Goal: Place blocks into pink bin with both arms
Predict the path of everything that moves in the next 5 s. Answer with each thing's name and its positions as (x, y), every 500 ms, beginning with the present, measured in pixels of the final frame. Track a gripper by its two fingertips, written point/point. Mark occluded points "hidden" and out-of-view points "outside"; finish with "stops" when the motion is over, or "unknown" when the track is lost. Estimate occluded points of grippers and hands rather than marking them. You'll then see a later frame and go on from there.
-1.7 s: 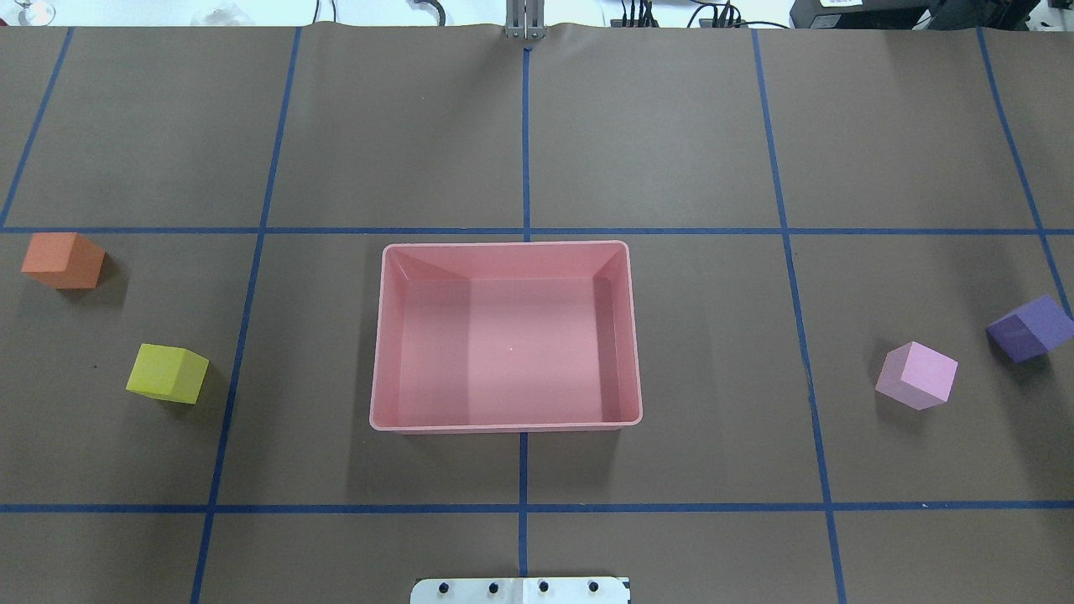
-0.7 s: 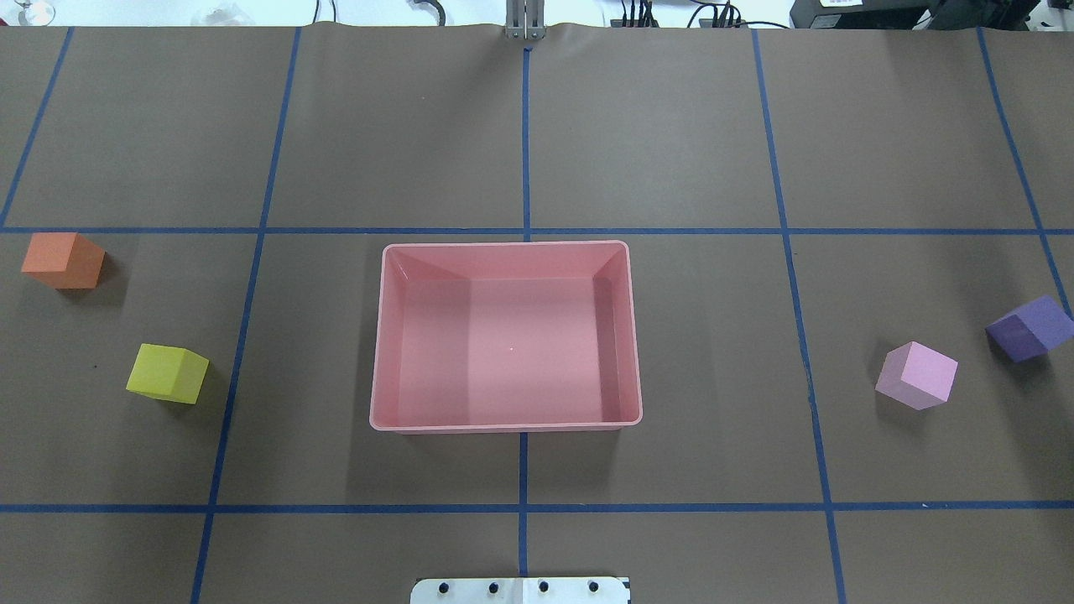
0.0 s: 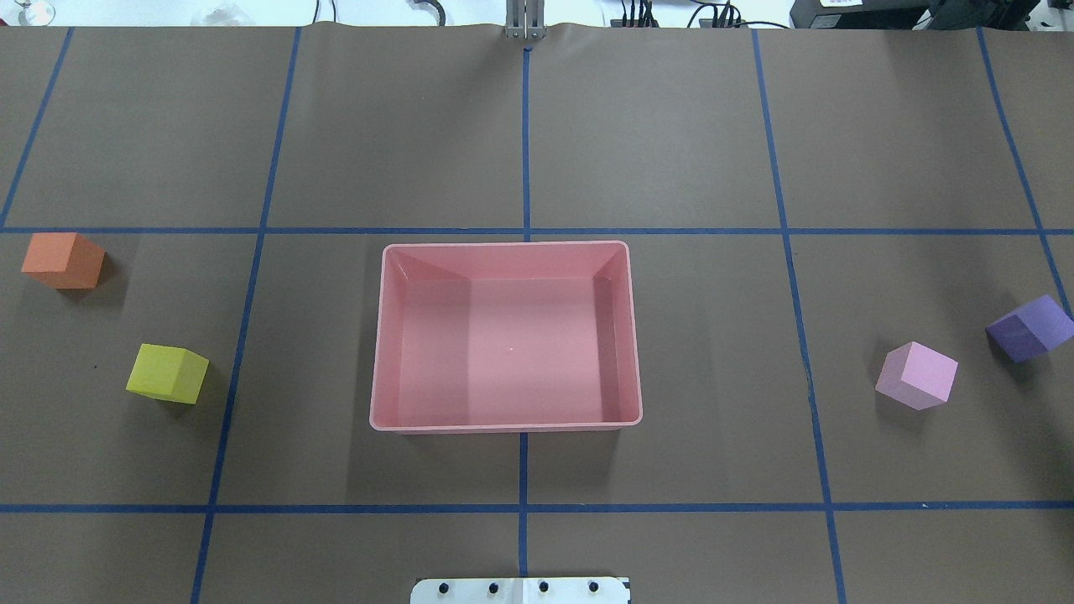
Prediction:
orange block: (64, 260) (64, 260) (64, 260) (64, 260) (64, 260) (66, 260) (72, 259) (99, 239) (195, 206) (409, 281) (478, 303)
robot's left gripper: outside outside outside outside/(43, 229) (15, 240)/(74, 244) (34, 250)/(93, 255) (54, 247)/(94, 252) (86, 224)/(123, 228) (187, 194)/(231, 194) (399, 266)/(444, 262) (482, 307)/(531, 302)

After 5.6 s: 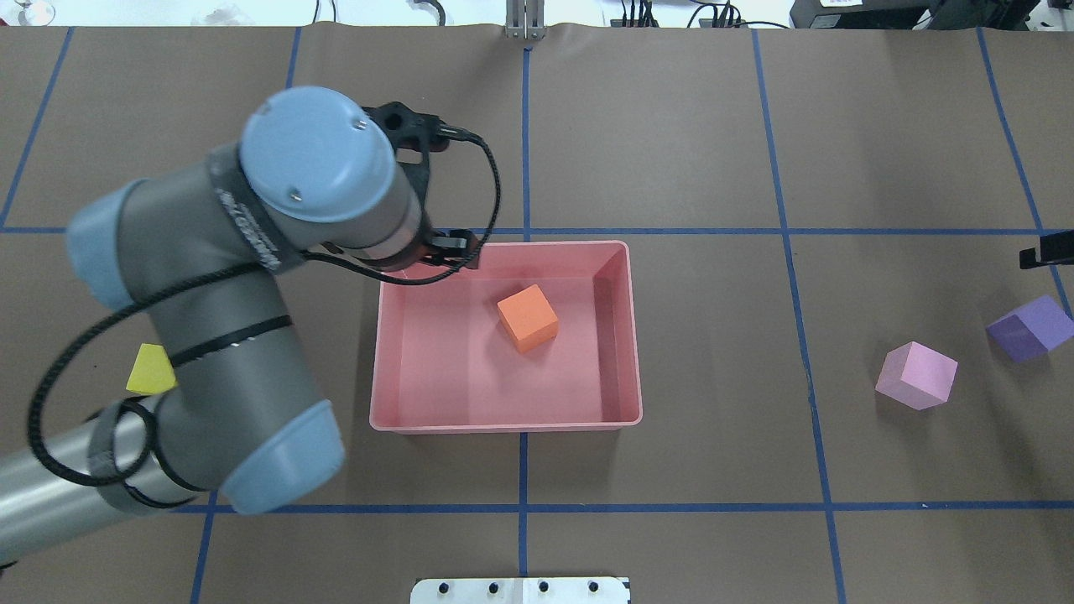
pink block: (916, 376) (916, 376) (916, 376) (916, 376) (916, 375) (915, 374) (858, 325) (746, 275) (630, 291) (571, 341) (544, 376)
robot's left gripper: (374, 250)/(450, 260) (252, 188)/(327, 210) (246, 185)/(321, 208) (245, 186)/(321, 207) (246, 187)/(321, 209) (247, 187)/(321, 209) (183, 167)/(254, 197) (73, 204)/(135, 237) (33, 258)/(97, 279) (58, 285)/(118, 299) (71, 316)/(132, 324)
robot's right gripper: (1020, 262)/outside (959, 306)/(1024, 325) (909, 335)/(972, 358) (904, 350)/(967, 372) (896, 358)/(960, 378) (896, 361)/(939, 374) (845, 314)/(886, 326) (720, 241)/(765, 252) (602, 269)/(651, 276) (548, 319)/(617, 322) (579, 290)/(659, 290)

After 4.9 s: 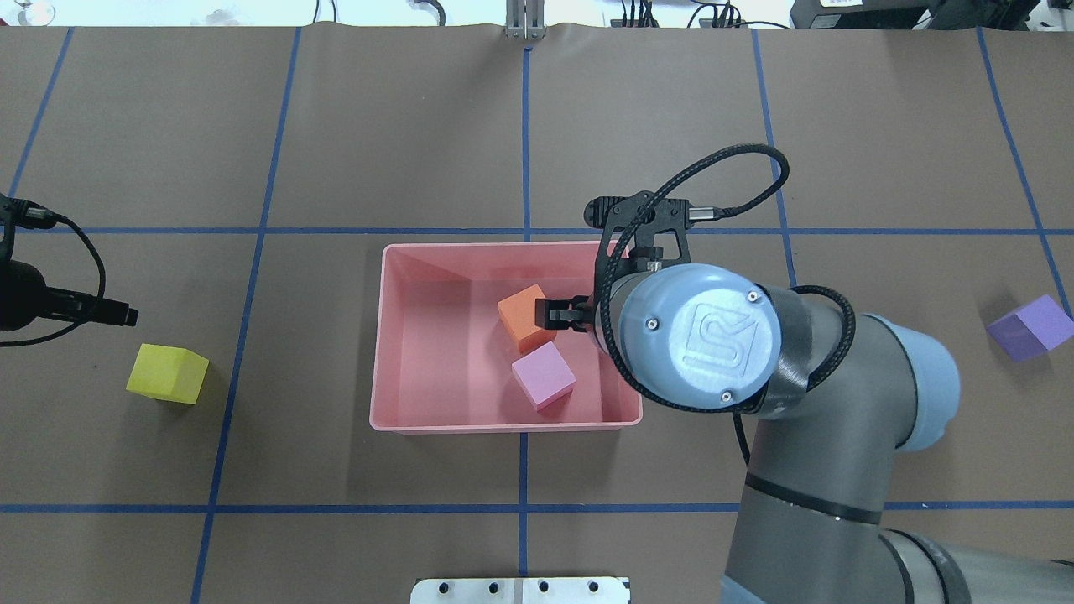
yellow block: (168, 374) (168, 374) (168, 374) (168, 374) (172, 373) (222, 348) (320, 305) (420, 311) (497, 391) stops
robot's left gripper: (73, 308)/(133, 318) (88, 336)/(150, 341) (117, 361)/(178, 368) (129, 378)/(190, 388) (148, 379)/(197, 388) (182, 364)/(222, 370) (314, 305)/(360, 308) (351, 290)/(422, 296) (282, 268)/(363, 287) stops
robot's right gripper: (563, 311)/(642, 313) (637, 224)/(718, 220) (744, 175)/(823, 161) (824, 166)/(900, 145) (904, 167)/(976, 140) (1042, 168)/outside outside outside outside (1037, 303)/outside (1020, 323)/(1070, 297)

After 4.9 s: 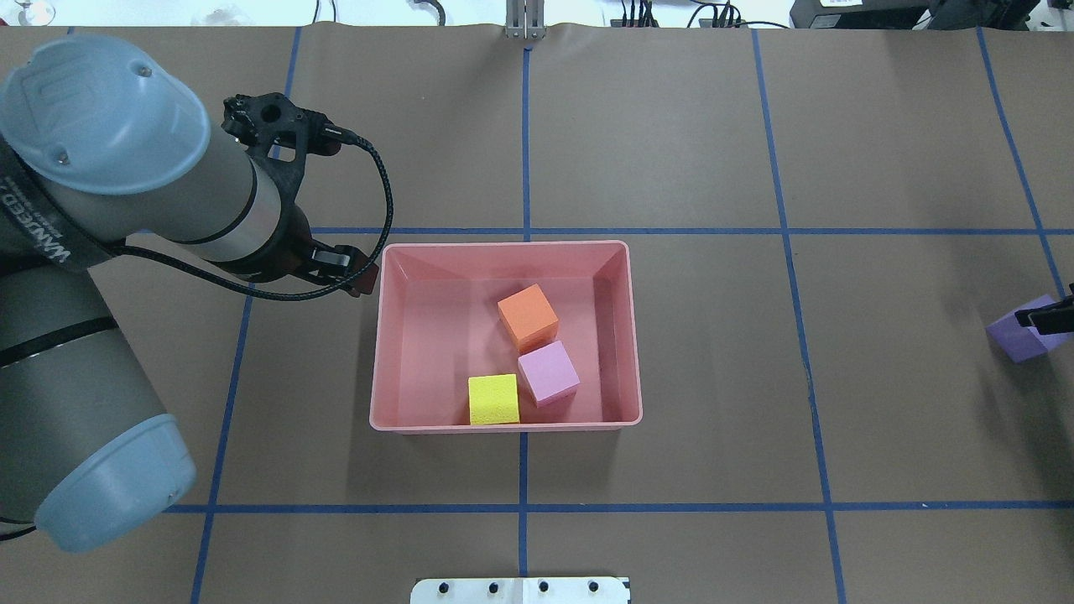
purple block: (1030, 329) (1030, 329) (1027, 325) (1012, 310) (940, 252) (848, 202) (689, 232) (529, 261) (484, 294) (477, 308) (477, 310)
robot's left gripper: (275, 266)/(356, 286) (275, 268)/(355, 287) (274, 268)/(355, 288) (259, 253)/(339, 276) (104, 184)/(177, 221) outside outside outside outside outside outside
robot's right gripper: (1020, 318)/(1070, 292) (1022, 333)/(1072, 307) (1013, 341)/(1059, 317) (992, 324)/(1024, 308) (917, 259)/(950, 250) (818, 197)/(859, 196) (650, 199)/(699, 205) (502, 251)/(552, 263) (429, 271)/(486, 287) (421, 256)/(498, 273) (523, 160)/(602, 170)

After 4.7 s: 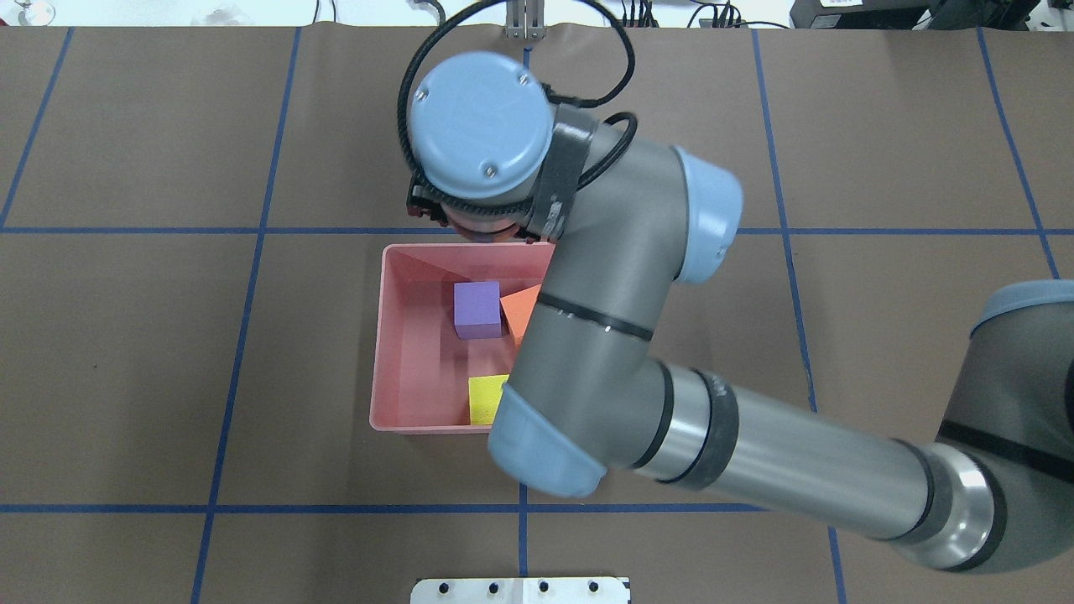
robot's right gripper: (449, 220)/(527, 235) (606, 121)/(683, 123) (820, 75)/(892, 60) (1006, 87)/(1072, 63) outside outside outside outside outside stops

